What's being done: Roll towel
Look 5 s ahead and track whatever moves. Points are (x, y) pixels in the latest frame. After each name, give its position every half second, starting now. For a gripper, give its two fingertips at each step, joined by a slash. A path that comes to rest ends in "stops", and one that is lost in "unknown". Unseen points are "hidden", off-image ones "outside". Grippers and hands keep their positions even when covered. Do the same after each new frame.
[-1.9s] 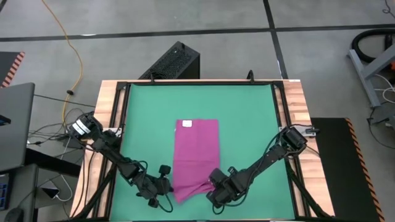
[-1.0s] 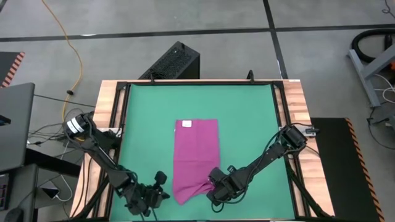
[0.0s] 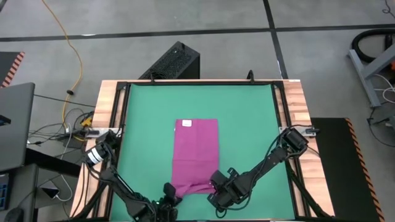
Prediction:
robot's left gripper: (183, 200)/(183, 200) (179, 187)/(179, 187) (178, 193)/(178, 193) (178, 198)/(178, 198) (179, 197)/(179, 197) (175, 201)/(175, 201) (180, 193)/(180, 193) (178, 199)/(178, 199) (164, 180)/(164, 180) (172, 192)/(172, 192) (177, 188)/(177, 188)
robot's right gripper: (216, 186)/(216, 186) (216, 185)/(216, 185) (216, 185)/(216, 185) (214, 186)/(217, 183) (214, 189)/(218, 183) (219, 187)/(221, 181) (216, 186)/(218, 182) (217, 185)/(218, 184) (221, 176)/(221, 175) (212, 185)/(212, 185) (213, 184)/(213, 184)

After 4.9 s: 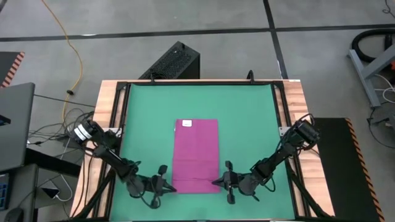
robot's left gripper: (177, 191)/(177, 191) (177, 184)/(177, 184) (176, 183)/(176, 183) (176, 184)/(176, 184) (176, 184)/(176, 184) (175, 184)/(175, 184) (175, 184)/(175, 184) (175, 186)/(175, 186) (174, 190)/(174, 190) (174, 192)/(174, 192) (173, 197)/(173, 197)
robot's right gripper: (213, 184)/(213, 184) (215, 183)/(215, 182) (217, 181)/(217, 180) (218, 183)/(218, 183) (213, 199)/(211, 187) (217, 191)/(217, 180) (217, 188)/(218, 179) (217, 186)/(217, 186) (212, 184)/(212, 183) (212, 176)/(212, 176) (212, 175)/(212, 174)

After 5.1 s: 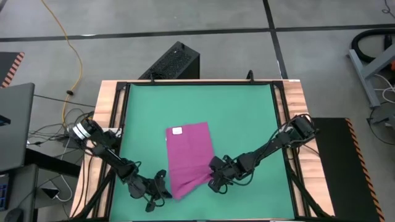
robot's left gripper: (172, 198)/(172, 198) (172, 206)/(172, 206) (179, 204)/(179, 204) (178, 189)/(178, 189) (175, 183)/(175, 183) (175, 182)/(175, 182) (175, 182)/(175, 182) (175, 182)/(175, 182) (175, 182)/(175, 182) (177, 182)/(177, 182) (181, 178)/(181, 178)

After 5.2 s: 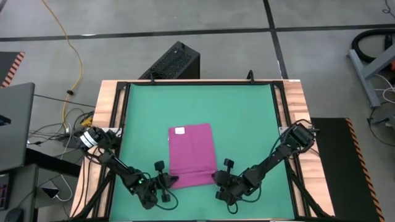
magenta towel: (193, 155) (193, 155) (194, 155) (194, 155) (193, 154) (193, 155) (192, 161) (188, 161) (183, 162) stops
robot's left gripper: (179, 178)/(179, 178) (179, 177)/(179, 177) (178, 174)/(178, 174) (178, 174)/(178, 174) (178, 173)/(178, 173) (178, 175)/(178, 175) (177, 184)/(177, 184) (177, 190)/(177, 190) (176, 194)/(176, 194) (176, 195)/(176, 195) (174, 193)/(174, 193)
robot's right gripper: (212, 176)/(212, 175) (212, 189)/(212, 184) (212, 186)/(211, 176) (214, 181)/(214, 171) (216, 176)/(216, 168) (216, 175)/(217, 174) (212, 184)/(212, 183) (213, 175)/(213, 175) (209, 168)/(210, 168) (207, 166)/(207, 166) (206, 167)/(206, 166)

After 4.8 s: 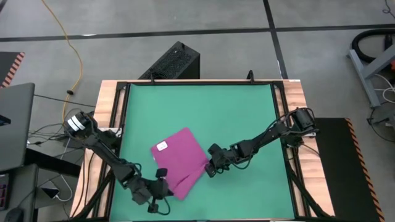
magenta towel: (180, 162) (181, 162) (185, 164) (188, 165) stops
robot's left gripper: (174, 195)/(174, 195) (179, 196)/(179, 196) (176, 178)/(176, 178) (180, 182)/(180, 182) (180, 185)/(180, 185) (172, 185)/(172, 185) (175, 205)/(174, 207) (185, 204)/(181, 208) (186, 192)/(182, 198) (182, 196)/(182, 196) (180, 192)/(180, 192)
robot's right gripper: (207, 166)/(207, 166) (206, 167)/(206, 167) (209, 175)/(209, 175) (212, 186)/(212, 186) (208, 176)/(209, 175) (213, 173)/(213, 173) stops

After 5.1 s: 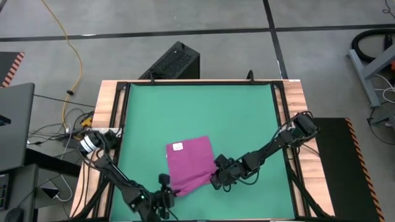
robot's left gripper: (181, 193)/(181, 193) (178, 188)/(178, 188) (177, 186)/(177, 186) (177, 183)/(177, 183) (177, 183)/(177, 183) (177, 183)/(177, 183) (177, 183)/(177, 183) (179, 182)/(179, 183) (176, 188)/(176, 190) (169, 184)/(169, 184) (180, 190)/(180, 190)
robot's right gripper: (213, 176)/(214, 176) (213, 177)/(214, 176) (213, 176)/(214, 176) (213, 178)/(214, 176) (211, 182)/(212, 179) (214, 181)/(215, 177) (213, 181)/(213, 179) (205, 179)/(205, 179) (207, 175)/(207, 175) stops

